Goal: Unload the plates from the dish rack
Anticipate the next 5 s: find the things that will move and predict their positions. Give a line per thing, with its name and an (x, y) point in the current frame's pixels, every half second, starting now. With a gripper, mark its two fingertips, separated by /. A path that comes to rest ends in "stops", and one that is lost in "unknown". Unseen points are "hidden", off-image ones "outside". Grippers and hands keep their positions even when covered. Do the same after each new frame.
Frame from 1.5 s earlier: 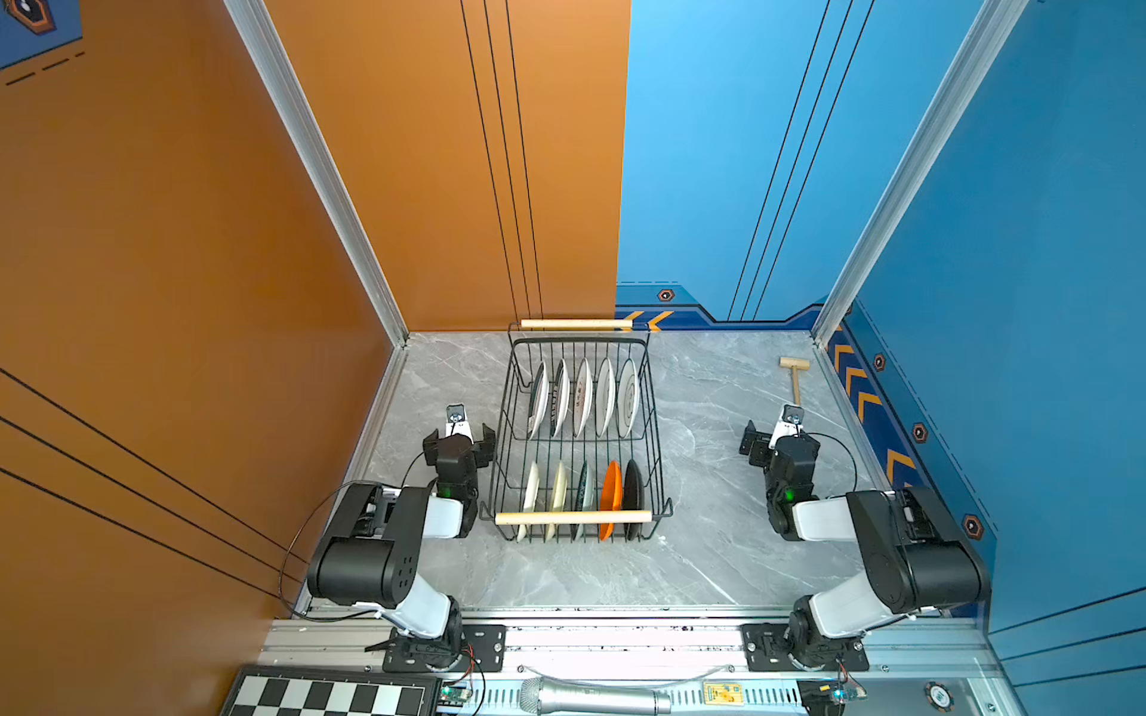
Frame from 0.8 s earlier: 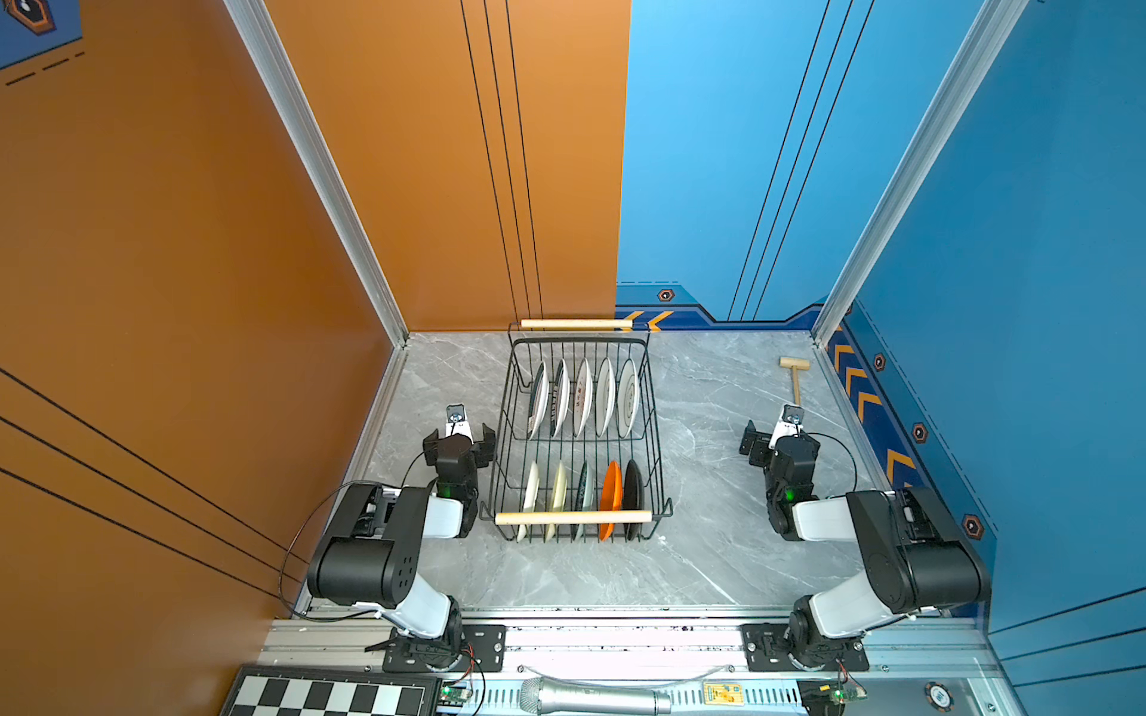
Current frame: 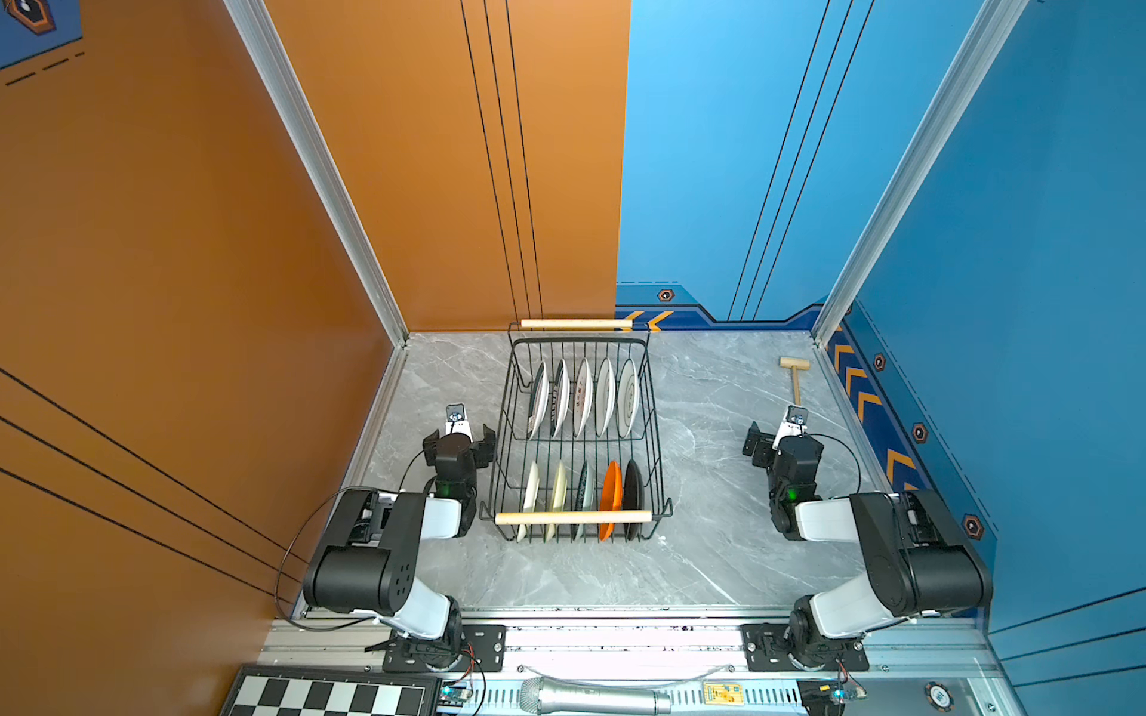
black wire dish rack: (578, 435) (578, 435) (578, 435) (578, 435) (578, 435) (578, 435) (578, 435) (578, 435) (589, 432) (624, 427) (664, 420)
cream plate with dark patch: (528, 499) (528, 499) (528, 499) (528, 499) (528, 499) (528, 499) (528, 499) (528, 499) (538, 496) (568, 486) (608, 474)
pale yellow plate with small motifs: (557, 499) (557, 499) (557, 499) (557, 499) (557, 499) (557, 499) (557, 499) (557, 499) (567, 496) (597, 489) (635, 477)
robot's left gripper: (441, 432)/(484, 427) (425, 428)/(471, 421) (420, 431)/(464, 412) (457, 445)/(495, 424) (472, 445)/(509, 423) (478, 438)/(513, 416) (492, 429)/(525, 409) (503, 421)/(536, 403) (519, 414)/(552, 399) (559, 404)/(593, 393) (603, 395)/(637, 386)
robot's right gripper: (756, 426)/(802, 436) (768, 400)/(816, 412) (739, 373)/(781, 388) (662, 406)/(701, 416) (638, 416)/(674, 425) (630, 416)/(662, 426) (628, 419)/(658, 429) (627, 424)/(655, 433) (640, 422)/(664, 430) (677, 415)/(701, 422) (711, 406)/(734, 418)

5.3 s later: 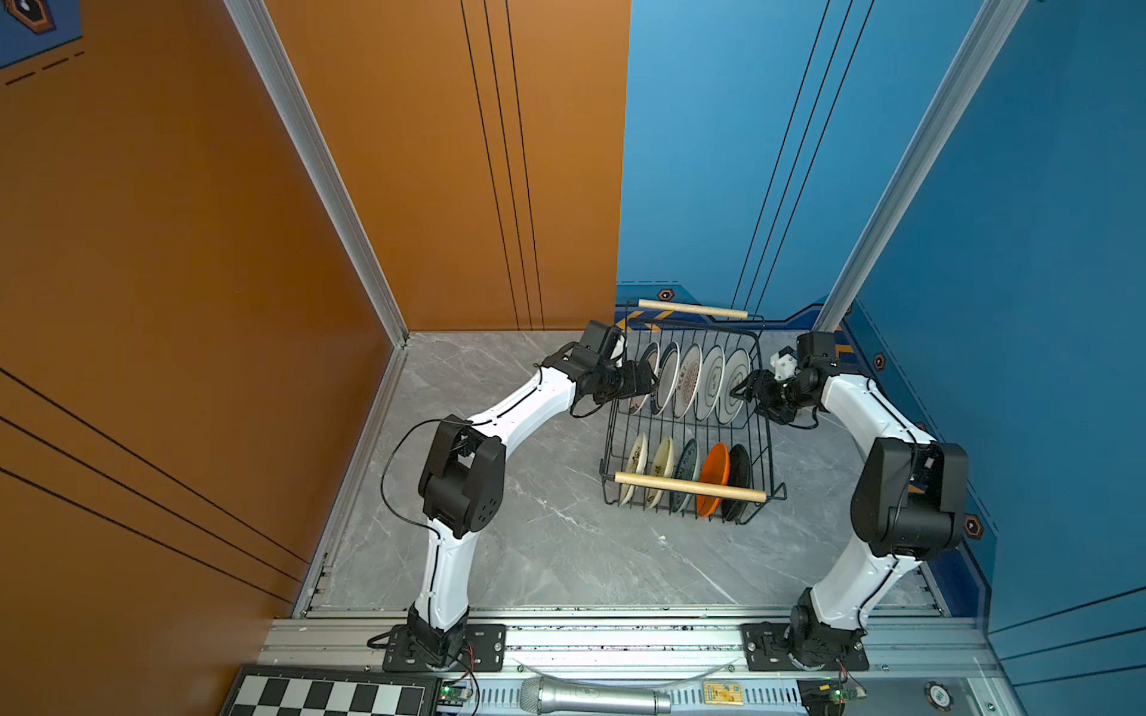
black wire dish rack: (691, 415) (720, 410) (734, 404) (743, 403) stops
cream plate with dark patch: (634, 467) (664, 464) (682, 460) (699, 461) (710, 462) stops
pale yellow plate with small motifs: (661, 471) (689, 467) (708, 461) (726, 460) (736, 460) stops
robot's left gripper: (626, 391)/(660, 384) (653, 393)/(686, 385) (666, 392)/(699, 384) (682, 396)/(715, 388) (690, 398)/(725, 390) (678, 397)/(716, 396) (643, 394)/(683, 395) (575, 397)/(620, 400) (525, 419)/(574, 423) (515, 434)/(564, 437) (498, 445)/(546, 446)
robot's right gripper: (733, 394)/(754, 410) (757, 371)/(773, 393) (766, 346)/(778, 370) (778, 333)/(788, 359) (790, 334)/(800, 361) (801, 337)/(820, 367) (819, 348)/(848, 380) (774, 351)/(816, 374) (714, 412)/(755, 420) (703, 428)/(736, 431) (706, 437)/(732, 438)

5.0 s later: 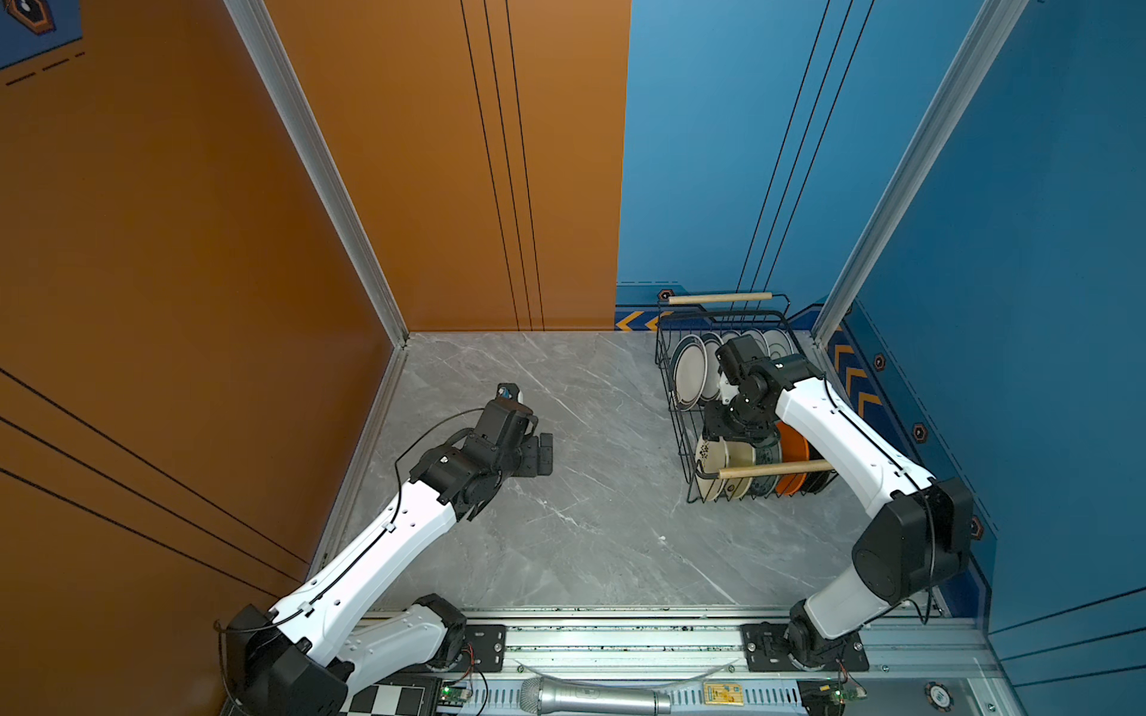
cream plate with dark patch: (713, 462) (713, 462) (712, 461) (712, 455) (722, 425) (740, 373) (686, 388) (627, 408) (601, 410) (585, 402) (575, 405)
robot's left gripper: (498, 444)/(547, 445) (497, 445)/(545, 446) (495, 447)/(543, 447) (495, 453)/(543, 453) (494, 454)/(542, 454) (503, 451)/(550, 450) (538, 436)/(580, 433) (567, 421)/(600, 418) (576, 420)/(595, 415) (574, 407)/(577, 405) (561, 412)/(563, 411)
robot's right gripper: (706, 437)/(732, 438) (713, 445)/(729, 446) (717, 457)/(726, 457) (723, 454)/(727, 454) (733, 432)/(737, 432) (755, 375)/(760, 375) (675, 385)/(678, 386) (639, 413)/(641, 414) (612, 413)/(614, 415) (598, 407)/(600, 408) (575, 416)/(585, 424)

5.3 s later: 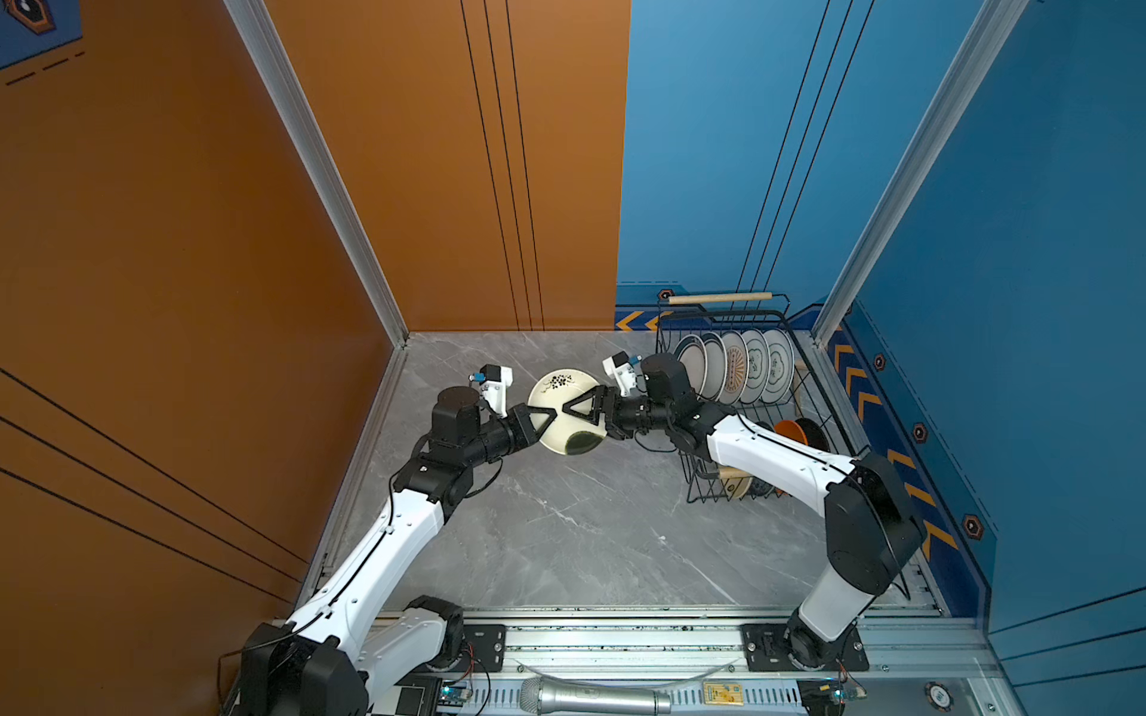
cream plate with dark patch: (569, 412) (526, 406) (508, 412) (490, 418) (486, 421) stops
robot's left gripper: (551, 414)/(554, 413) (511, 411)/(513, 409) (491, 424)/(493, 421) (478, 425)/(480, 422) (477, 431)/(479, 428) (479, 432)/(482, 427) (477, 439)/(484, 427) (472, 442)/(485, 422) (447, 469)/(464, 444) (446, 468)/(478, 437) (471, 463)/(508, 440)
robot's right gripper: (566, 409)/(582, 421) (614, 394)/(651, 401) (727, 396)/(778, 405) (751, 421)/(804, 433) (751, 431)/(803, 443) (751, 437)/(802, 449) (749, 440)/(801, 450) (752, 440)/(804, 451) (770, 434)/(824, 447) (732, 424)/(781, 430) (723, 432)/(764, 435)

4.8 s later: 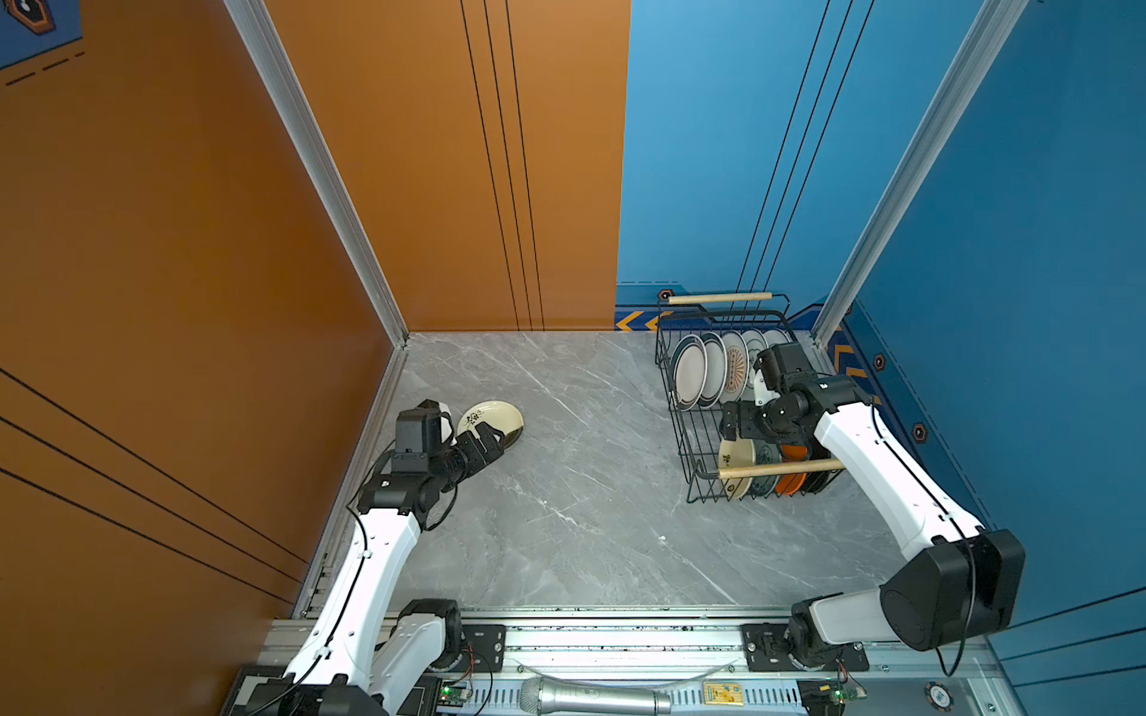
pale yellow plate with small motifs: (738, 462) (738, 462) (738, 462) (738, 462) (738, 462) (736, 457) (734, 434) (735, 388) (725, 353) (671, 365) (616, 377)
robot's left gripper: (467, 461)/(502, 436) (472, 466)/(509, 442) (475, 466)/(511, 442) (475, 467)/(511, 443) (476, 467)/(511, 443) (476, 470)/(512, 446) (474, 471)/(511, 447) (491, 470)/(531, 452) (501, 443)/(542, 430) (520, 417)/(557, 406) (542, 408)/(572, 397)
robot's right gripper: (723, 430)/(771, 434) (727, 439)/(761, 442) (732, 452)/(757, 454) (734, 457)/(751, 458) (740, 461)/(749, 462) (747, 459)/(752, 459) (751, 443)/(755, 443) (768, 394)/(772, 393) (736, 353)/(740, 353) (661, 350)/(663, 351) (611, 387)/(613, 389)

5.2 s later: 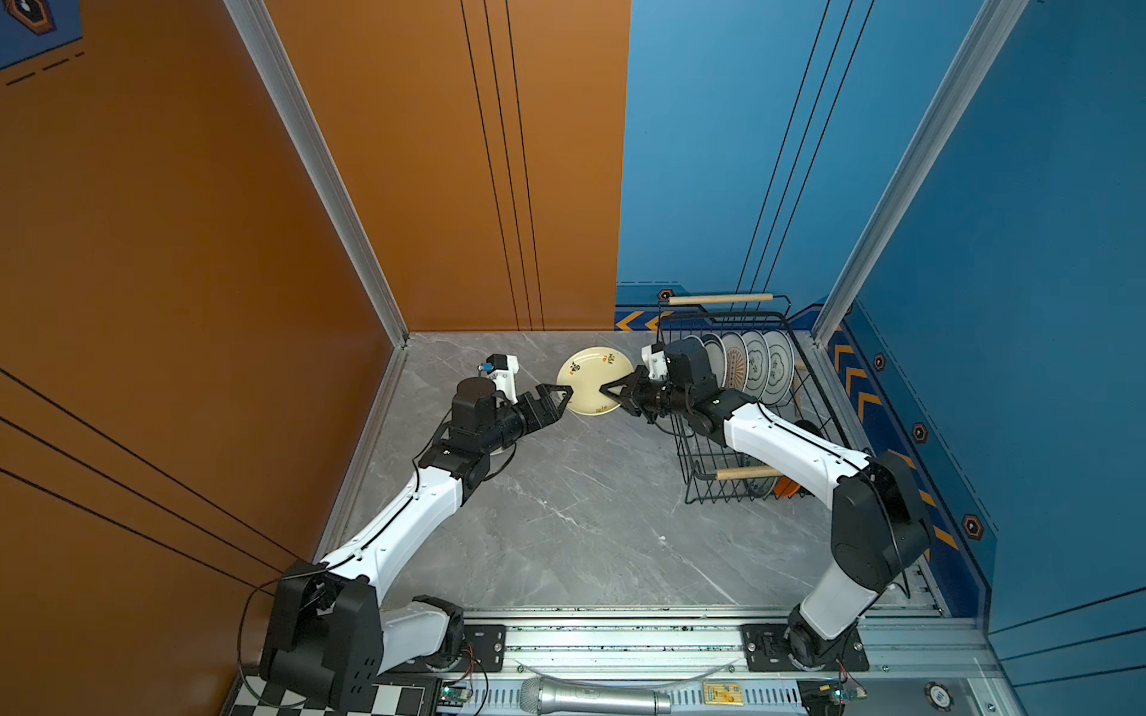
pale yellow plate with small motifs: (595, 381) (571, 387) (569, 390) (538, 398) (492, 408) (478, 418) (478, 426) (489, 426) stops
robot's left gripper: (544, 403)/(570, 390) (556, 397)/(565, 389) (558, 395)/(560, 393) (524, 399)/(525, 397) (476, 415)/(479, 412) (463, 426)/(466, 423) (464, 432)/(469, 426) (462, 442)/(475, 428) (458, 445)/(482, 425) (435, 444)/(471, 416) (436, 453)/(475, 426)
robot's right gripper: (602, 391)/(604, 393) (580, 398)/(581, 400) (571, 399)/(577, 409) (571, 390)/(600, 411) (638, 384)/(688, 381) (717, 404)/(771, 405) (717, 415)/(770, 417) (716, 419)/(769, 420) (718, 427)/(770, 428) (737, 421)/(788, 430) (737, 434)/(787, 439)

